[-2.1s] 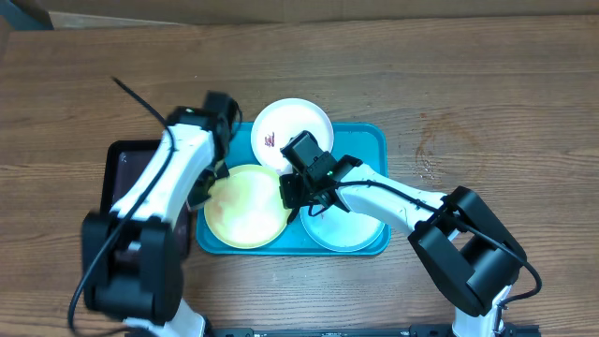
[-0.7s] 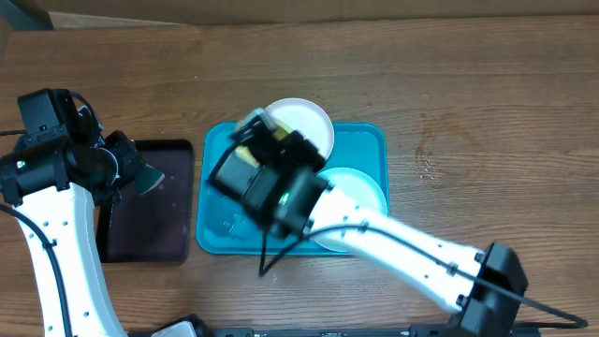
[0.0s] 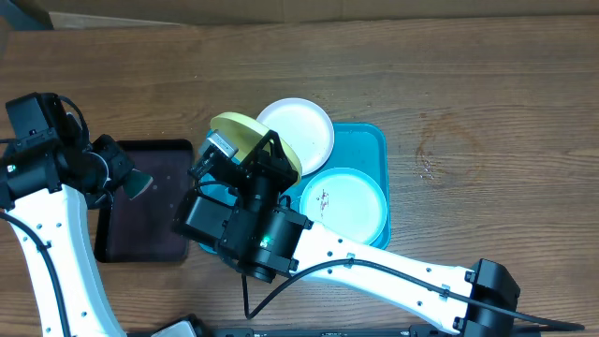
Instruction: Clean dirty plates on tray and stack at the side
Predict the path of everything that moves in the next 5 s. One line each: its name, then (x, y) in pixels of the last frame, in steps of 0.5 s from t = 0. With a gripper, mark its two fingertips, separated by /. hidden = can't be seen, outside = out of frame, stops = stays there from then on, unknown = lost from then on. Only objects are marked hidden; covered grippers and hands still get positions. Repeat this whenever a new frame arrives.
yellow plate: (256, 150) (277, 128) (359, 97) (433, 110) (444, 125) (444, 131) stops
white plate: (292, 137) (292, 137) (292, 137) (292, 137) (292, 137) (292, 137) (292, 137) (293, 137) (290, 142) (266, 168) (253, 183)
green and pink sponge: (137, 183) (141, 185) (147, 187) (149, 188) (149, 187) (150, 186) (156, 180) (161, 174) (164, 173) (183, 171) (218, 174)
robot's left gripper: (121, 172)/(121, 172) (123, 174)/(123, 174) (133, 178)/(133, 178) (134, 178)/(134, 177) (133, 176)/(133, 175) (134, 175)/(135, 175) (146, 171)/(147, 170) (149, 168)/(149, 168) (150, 167)/(150, 167) (172, 163)/(173, 163) (219, 171)/(219, 171)
robot's right gripper: (279, 136)/(279, 136) (311, 124)/(311, 124) (409, 112)/(409, 112) (474, 142)/(474, 142) (477, 148)/(478, 148) (428, 139)/(454, 159) (322, 135)/(360, 139) (328, 137)/(347, 139) (330, 143)/(330, 143) (303, 163)/(303, 163) (293, 180)/(293, 180)

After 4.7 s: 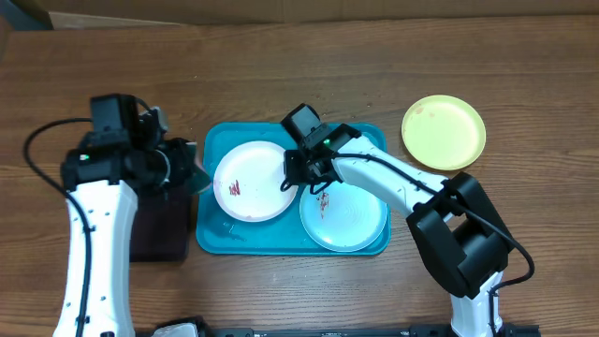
white plate: (256, 181) (251, 185) (249, 184) (250, 180) (250, 180) (250, 180) (248, 184) (247, 185) (248, 184) (246, 185) (243, 186)
green and pink sponge: (197, 173) (233, 174) (247, 181) (246, 192) (227, 187) (244, 170) (245, 179) (205, 177) (244, 175) (245, 186) (226, 193)
robot's left gripper: (190, 167)/(190, 167) (230, 169)/(231, 169) (248, 180)/(248, 180) (243, 184)/(244, 184) (217, 185)/(217, 185) (236, 147)/(237, 146) (240, 172)/(240, 172) (191, 176)/(191, 176) (247, 155)/(247, 155) (243, 186)/(243, 185) (205, 190)/(206, 190)

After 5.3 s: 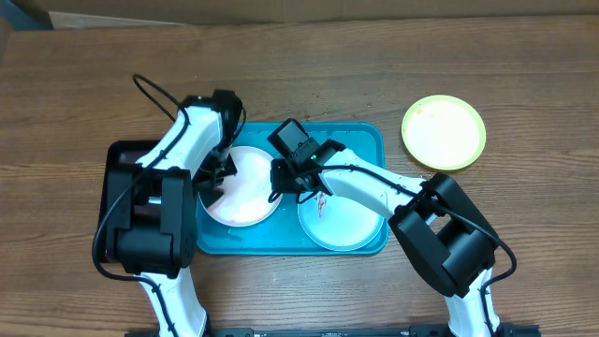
white plate: (241, 186) (248, 181) (266, 145) (273, 103) (280, 95) (341, 88) (438, 76) (444, 109) (444, 117) (444, 132) (445, 132)
green and pink sponge: (212, 195) (195, 142) (127, 171) (125, 179) stops
robot's left gripper: (197, 188)/(198, 188) (177, 130)/(177, 129) (96, 167)/(96, 166) (112, 173)/(112, 172) stops
robot's right gripper: (286, 181)/(286, 181) (292, 177)/(292, 177) (309, 133)/(309, 133) (312, 78)/(312, 78) (299, 79)/(299, 79) (351, 74)/(351, 74) (485, 102)/(485, 102) (479, 133)/(479, 133) (476, 142)/(478, 144) (447, 131)/(471, 149) (362, 166)/(390, 167)

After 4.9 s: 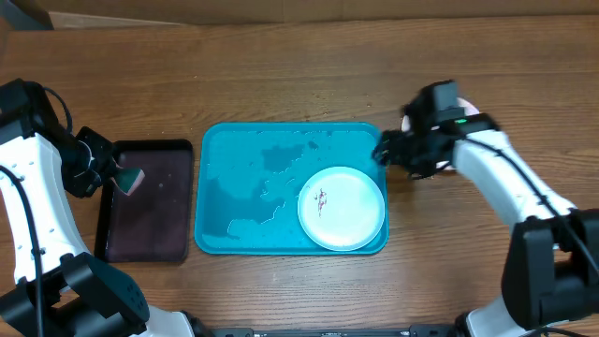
light blue plate: (341, 209) (341, 209) (340, 209) (337, 209) (334, 208) (326, 201) (312, 181) (301, 167) (292, 176) (296, 185) (288, 185)
green and pink sponge: (128, 180) (128, 180) (128, 180) (128, 180) (129, 179) (134, 174) (166, 161) (221, 150) (257, 156) (274, 174) (285, 181)
robot's left gripper: (113, 172)/(113, 172) (113, 173)/(113, 172) (113, 172)/(113, 172) (113, 172)/(113, 172) (114, 172)/(114, 171) (115, 171)/(116, 170) (158, 150)/(158, 150) (221, 137)/(221, 137) (253, 147)/(254, 146) (270, 163)/(271, 163) (284, 170)/(284, 170)
robot's right gripper: (372, 158)/(400, 163) (354, 180)/(381, 172) (359, 194)/(379, 186) (361, 207)/(379, 202) (361, 215)/(380, 217) (367, 216)/(369, 216) (347, 180)/(347, 180) (342, 173)/(342, 173) (331, 175)/(332, 175) (337, 180)/(337, 180) (330, 178)/(330, 178)

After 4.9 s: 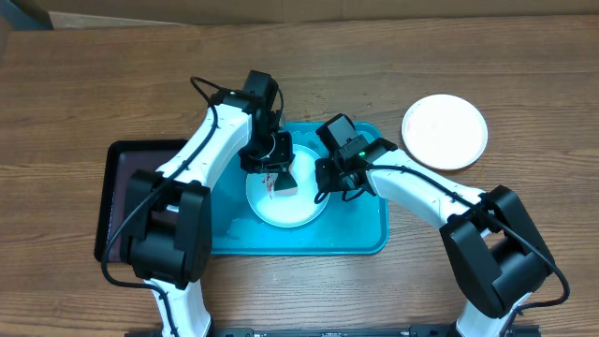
light blue plate: (288, 185) (288, 185) (285, 185) (285, 185) (284, 184) (284, 184) (286, 183) (289, 182) (293, 169) (298, 141) (304, 113)
green and pink sponge: (284, 181) (287, 182) (281, 186) (265, 171) (270, 159) (281, 187) (230, 185) (175, 180) (144, 178) (150, 181) (157, 184)
robot's left gripper: (282, 169)/(282, 169) (286, 169)/(286, 169) (280, 178)/(280, 178) (240, 177)/(240, 177) (285, 145)/(285, 145) (274, 181)/(274, 181) (209, 168)/(209, 168) (142, 158)/(142, 157) (137, 174)/(138, 174) (147, 177)/(148, 177) (149, 176)/(149, 176)
robot's right gripper: (330, 178)/(330, 178) (328, 180)/(328, 180) (327, 179)/(327, 179) (325, 180)/(325, 180) (326, 180)/(326, 180) (326, 180)/(326, 180) (325, 181)/(325, 181) (327, 181)/(327, 181) (359, 166)/(359, 166) (380, 85)/(380, 85) (340, 83)/(340, 83)

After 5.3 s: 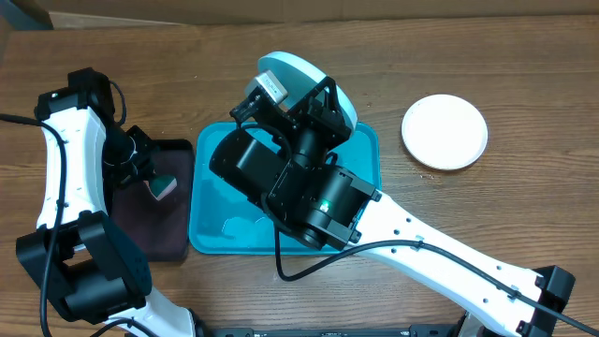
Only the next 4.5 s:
light blue plate: (307, 95) (321, 107) (446, 92) (451, 135) (448, 132) stops
green and pink sponge: (161, 185) (161, 185) (161, 185) (161, 185) (161, 185) (161, 185) (161, 188) (160, 196) (156, 205) (153, 201)
robot's left gripper: (149, 176)/(149, 176) (149, 176)/(149, 176) (149, 176)/(149, 176) (149, 175)/(149, 175) (149, 175)/(149, 175) (149, 174)/(149, 174) (149, 180)/(150, 180) (146, 189)/(151, 185) (143, 202)/(157, 188) (135, 161)/(154, 142)
robot's right gripper: (335, 86)/(335, 86) (363, 99)/(363, 99) (499, 122)/(499, 122) (488, 160)/(489, 160) (452, 138)/(481, 164) (343, 145)/(382, 157) (328, 154)/(370, 161) (330, 157)/(372, 164) (331, 158)/(372, 164) (342, 163)/(386, 172)

